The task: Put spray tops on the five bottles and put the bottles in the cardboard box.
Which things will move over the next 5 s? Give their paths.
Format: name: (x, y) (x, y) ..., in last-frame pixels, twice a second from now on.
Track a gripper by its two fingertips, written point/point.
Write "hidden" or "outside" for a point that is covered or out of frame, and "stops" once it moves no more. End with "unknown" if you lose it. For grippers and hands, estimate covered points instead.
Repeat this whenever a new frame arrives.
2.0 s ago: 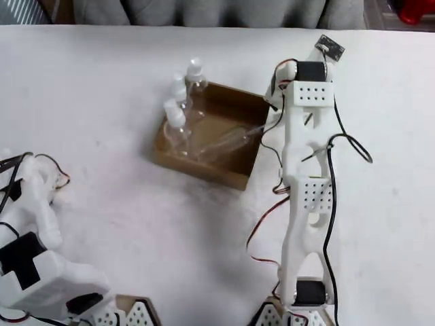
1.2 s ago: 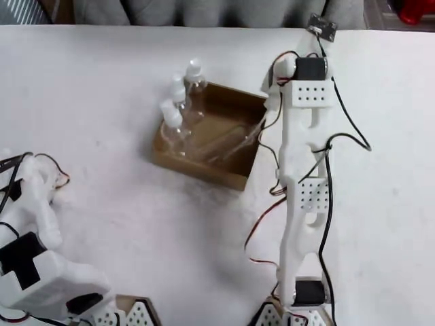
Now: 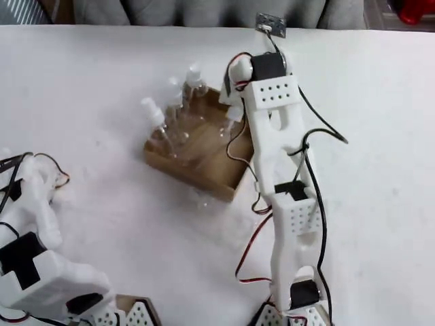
clear spray bottle: (217, 139) (211, 141) (207, 144) (205, 153) (203, 156) stops
clear plastic bottle: (223, 219) (218, 225) stops
right gripper: (241, 107)/(258, 109) (232, 109)/(248, 109) (217, 111)/(235, 111) (205, 124)/(224, 121) (204, 138)/(222, 132) (202, 139)/(220, 133) (200, 141)/(219, 134) (195, 139)/(216, 132) (190, 137)/(212, 129) (192, 139)/(216, 130) (223, 157)/(247, 147)

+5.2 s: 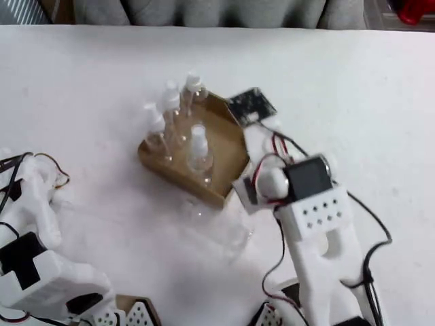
clear plastic bottle: (217, 226) (217, 226) (217, 226) (218, 229) (221, 236) (251, 231) (299, 218) (340, 205) (349, 190) (354, 184) (351, 185)
right gripper: (236, 164)/(260, 153) (225, 209)/(249, 192) (212, 234)/(235, 210) (210, 242)/(232, 216) (215, 250)/(235, 226) (247, 245)/(265, 223) (295, 232)/(315, 211) (336, 218)/(356, 199) (345, 203)/(366, 186) (345, 193)/(368, 179) (341, 192)/(365, 178)

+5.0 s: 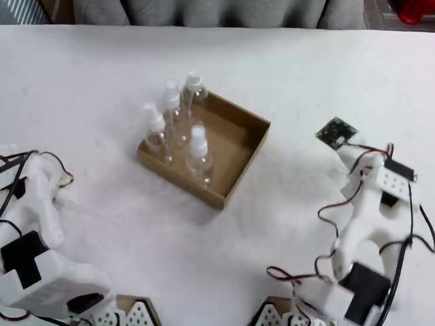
clear plastic bottle: (351, 185) hidden hidden hidden hidden hidden hidden (351, 153) (289, 166) (221, 176) (188, 186)
white spray top with tube: (55, 200) (55, 200) (55, 200) (55, 200) (55, 200) (55, 200) (55, 200) (39, 171) hidden hidden hidden
left gripper: (25, 183)/(36, 196) (25, 183)/(36, 196) (25, 183)/(36, 196) (25, 183)/(36, 196) (25, 183)/(36, 196) (25, 183)/(36, 196) (25, 183)/(36, 196) (27, 158)/(41, 164) (16, 121)/(34, 119) outside outside
right gripper: (341, 192)/(365, 178) (349, 188)/(373, 177) (351, 190)/(374, 181) (350, 188)/(374, 179) (349, 186)/(373, 177) (348, 183)/(372, 175) (358, 170)/(384, 166) (336, 143)/(366, 141) (263, 150)/(297, 138) (196, 170)/(228, 147) (164, 186)/(193, 158)

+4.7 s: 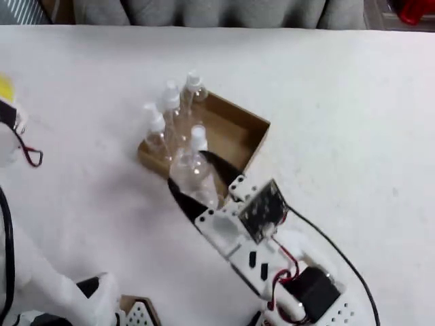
clear plastic bottle: (194, 181) (184, 190) (179, 195) (177, 197) (174, 201) (171, 205) (169, 208) (170, 208) (170, 208) (172, 208) (174, 209)
white spray top with tube: hidden (14, 122) (52, 112) (97, 104) (103, 114) (110, 123) (119, 136) (133, 153) (148, 170) (154, 178) (157, 190)
left gripper: outside outside outside (66, 57)/(88, 51) (72, 69)/(95, 63) (78, 82)/(102, 75) (90, 99)/(115, 93) (112, 124)/(134, 121) (134, 148)/(154, 148) (140, 157)/(161, 156) (144, 167)/(180, 171)
right gripper: (169, 179)/(200, 151) (161, 191)/(188, 163) (157, 197)/(183, 169) (155, 200)/(181, 172) (152, 205)/(176, 176) (148, 210)/(172, 181) (146, 214)/(170, 184) stops

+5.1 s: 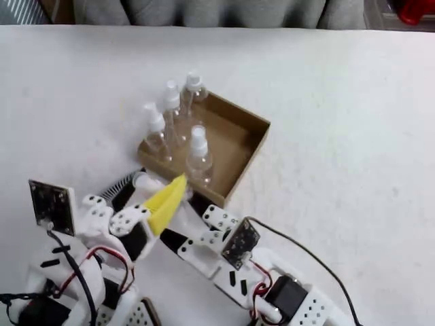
clear plastic bottle: (175, 209) (174, 207) (185, 197) (195, 164) (163, 149) (162, 153) (162, 150) (203, 148) (244, 145) (270, 132) (263, 116)
white spray top with tube: (157, 192) (162, 188) (176, 178) (204, 137) (185, 120) (186, 126) (192, 134) (223, 129) (253, 123) (272, 107) (265, 92)
left gripper: (144, 168)/(185, 175) (114, 163)/(157, 166) (90, 177)/(127, 181) (117, 183)/(123, 185) (165, 180)/(171, 184) (169, 182)/(175, 188) (165, 180)/(172, 185) (142, 182)/(149, 186) (120, 185)/(127, 186) (106, 186)/(113, 187) (106, 186)/(113, 187)
right gripper: (147, 217)/(171, 185) (148, 216)/(173, 184) (161, 197)/(189, 171) (177, 155)/(216, 139) (150, 133)/(193, 123) (150, 139)/(196, 132) (153, 143)/(198, 139) (190, 139)/(231, 133) (227, 134)/(265, 127) (251, 116)/(285, 110) (245, 96)/(277, 93)

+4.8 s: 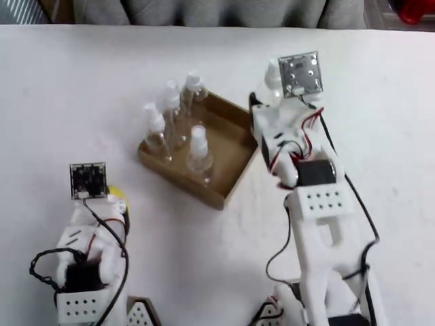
clear plastic bottle: (271, 113) (250, 119) (239, 129) (239, 129) (238, 130) (238, 131) (237, 132) (237, 133) stops
white spray top with tube: (273, 88) (251, 97) (240, 111) (238, 111) (236, 112) (235, 113) stops
right gripper: (252, 93)/(286, 90) (233, 101)/(264, 97) (224, 116)/(254, 110) (223, 118)/(253, 111) (221, 120)/(252, 112) (221, 121)/(251, 113) (220, 122)/(250, 114) (220, 124)/(250, 115) (220, 125)/(250, 116) (220, 126)/(251, 117) (222, 132)/(260, 121)

